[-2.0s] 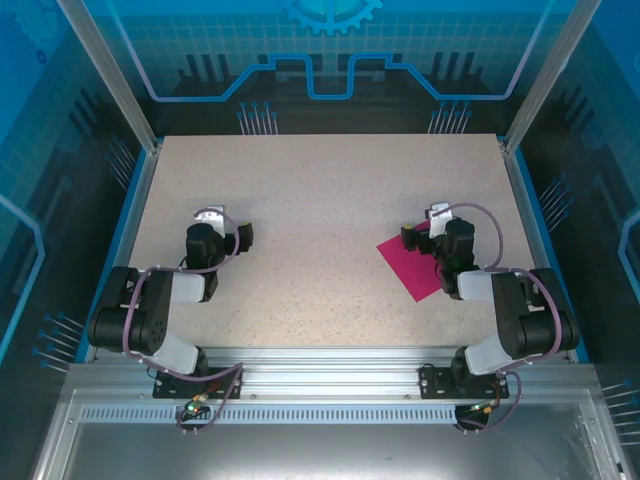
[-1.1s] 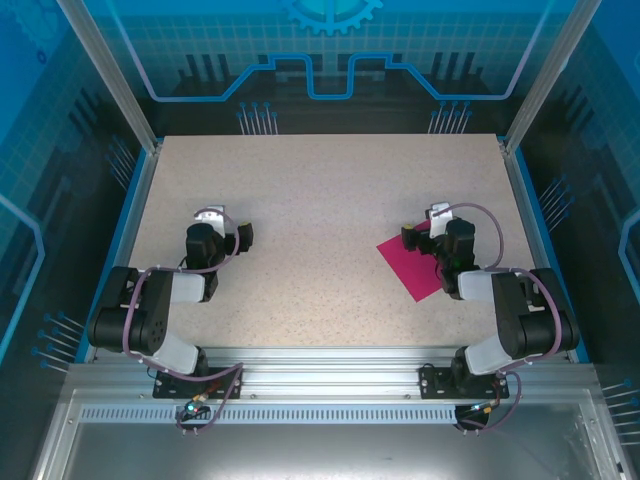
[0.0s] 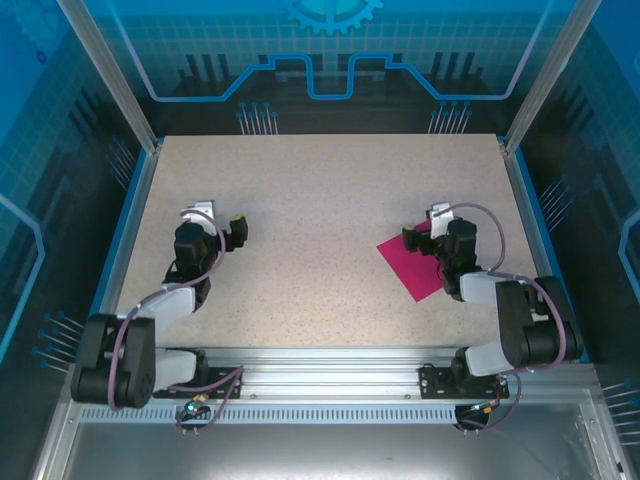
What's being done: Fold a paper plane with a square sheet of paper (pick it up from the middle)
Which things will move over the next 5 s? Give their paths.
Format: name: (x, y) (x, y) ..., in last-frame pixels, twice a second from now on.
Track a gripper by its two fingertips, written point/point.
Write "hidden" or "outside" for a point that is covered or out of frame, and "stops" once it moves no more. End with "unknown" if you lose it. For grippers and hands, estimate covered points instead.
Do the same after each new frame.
pink square paper sheet: (423, 259) (423, 259) (423, 259) (423, 259) (418, 260) (403, 267) (388, 272) (375, 266) (365, 265) stops
robot's left gripper: (204, 219)/(238, 217) (188, 212)/(221, 200) (205, 222)/(233, 210) (215, 232)/(241, 221) (213, 239)/(238, 225) (229, 244)/(252, 232) (253, 248)/(275, 239) (247, 244)/(271, 236) (256, 244)/(278, 233) (261, 238)/(283, 227) (265, 243)/(286, 232)
robot's right gripper: (409, 227)/(442, 220) (431, 203)/(467, 209) (405, 243)/(434, 252) (390, 261)/(419, 270) (383, 267)/(411, 277) (335, 269)/(363, 273) (377, 251)/(405, 259) (343, 244)/(369, 246) (347, 240)/(382, 239) (346, 262)/(380, 263) (345, 262)/(379, 264)

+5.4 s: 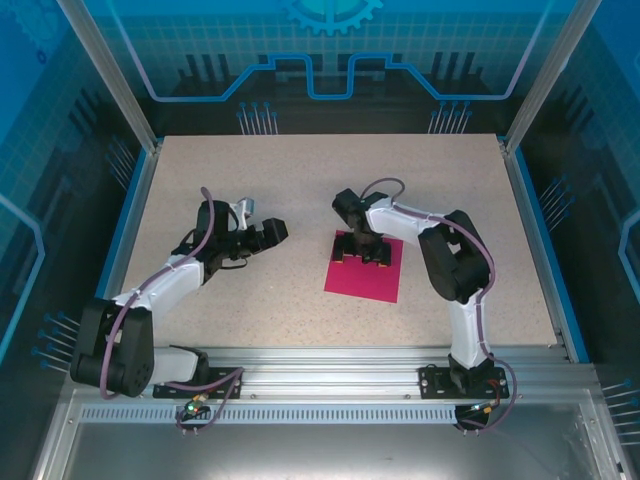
pink square paper sheet: (365, 265) (365, 265) (365, 265) (366, 266) (365, 267) (364, 268) (366, 269) (364, 270) (356, 259) (343, 261) (341, 270)
robot's left gripper: (266, 240)/(288, 231) (265, 242)/(288, 232) (266, 242)/(288, 233) (267, 242)/(288, 233) (267, 243)/(288, 233) (267, 244)/(288, 235) (267, 245)/(289, 235) (268, 246)/(289, 236) (268, 246)/(289, 237) (268, 245)/(289, 235) (282, 252)/(304, 245)
robot's right gripper: (344, 262)/(377, 265) (345, 262)/(378, 265) (345, 262)/(378, 265) (345, 263)/(378, 266) (347, 263)/(376, 266) (345, 267)/(378, 269) (348, 271)/(379, 272) (352, 274)/(368, 274) (353, 264)/(362, 265) (329, 249)/(338, 251) (345, 273)/(363, 279)

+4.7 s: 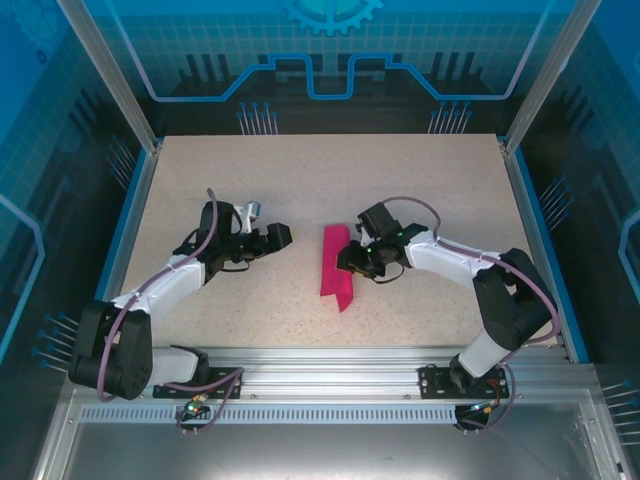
pink square paper sheet: (338, 265) (343, 273) (347, 276) (350, 278) stops
robot's left gripper: (271, 246)/(293, 237) (287, 254)/(308, 249) (292, 258)/(315, 254) (297, 263)/(320, 258) (299, 267)/(323, 262) (301, 269)/(321, 263) (305, 267)/(318, 264) stops
robot's right gripper: (340, 267)/(351, 270) (346, 273)/(365, 277) (352, 284)/(372, 283) (358, 283)/(378, 281) stops

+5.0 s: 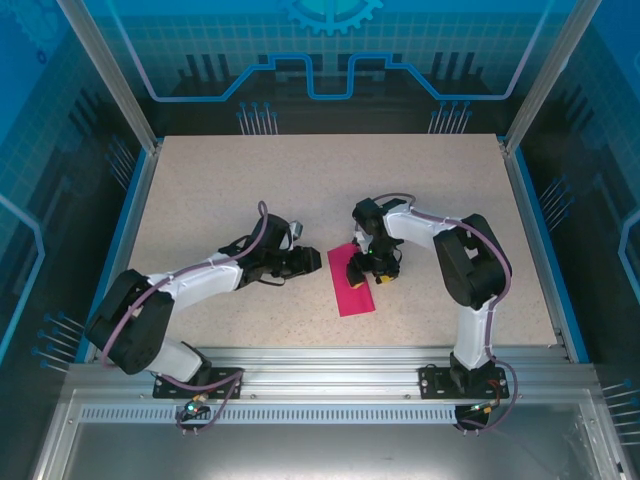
robot's left gripper: (310, 267)/(320, 264) (327, 271)/(327, 270) (338, 276)/(338, 276) (338, 282)/(339, 282) stops
robot's right gripper: (357, 287)/(379, 283) (357, 287)/(379, 284) (357, 287)/(379, 284) (357, 288)/(380, 284) (359, 277)/(382, 276) (351, 270)/(354, 271) (355, 283)/(358, 284) (359, 285)/(363, 286) (363, 293)/(366, 294) (367, 303)/(370, 304) (366, 302)/(371, 303)

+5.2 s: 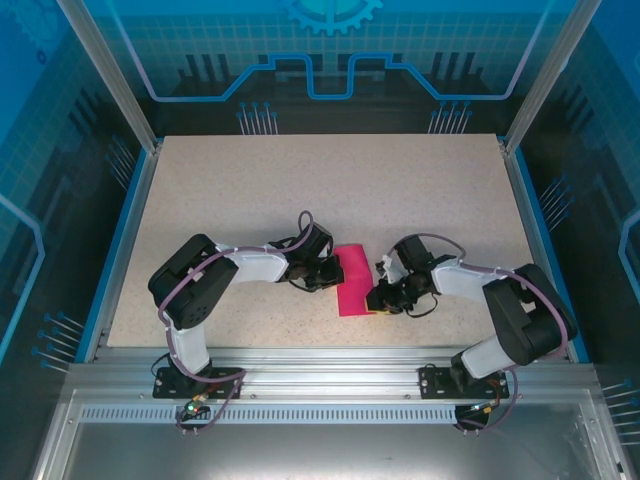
robot's right gripper: (366, 309)/(371, 310) (367, 308)/(371, 309) (363, 277)/(367, 279) (366, 280)/(370, 281) (364, 275)/(368, 276) (361, 258)/(364, 259) (361, 263)/(365, 264) (357, 254)/(361, 256) (357, 247)/(361, 249) (356, 247)/(360, 249) (357, 241)/(361, 243)

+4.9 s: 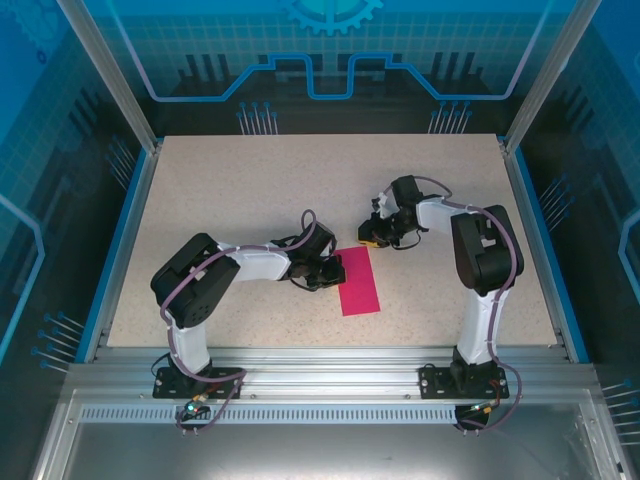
robot's left gripper: (342, 282)/(342, 282) (342, 282)/(342, 282) (342, 282)/(342, 282) (342, 282)/(342, 282) (342, 282)/(342, 282) (342, 282)/(342, 282) (342, 282)/(343, 282) (342, 282)/(343, 282) (337, 283)/(342, 282) (315, 279)/(324, 276) (310, 275)/(320, 271)
robot's right gripper: (357, 241)/(361, 242) (358, 244)/(361, 245) (361, 256)/(365, 258) (364, 265)/(368, 267) (363, 283)/(368, 285) (368, 296)/(373, 298) (368, 307)/(373, 309) (371, 313)/(376, 315) (379, 275)/(393, 276) (366, 297)/(385, 299) (360, 302)/(379, 303)

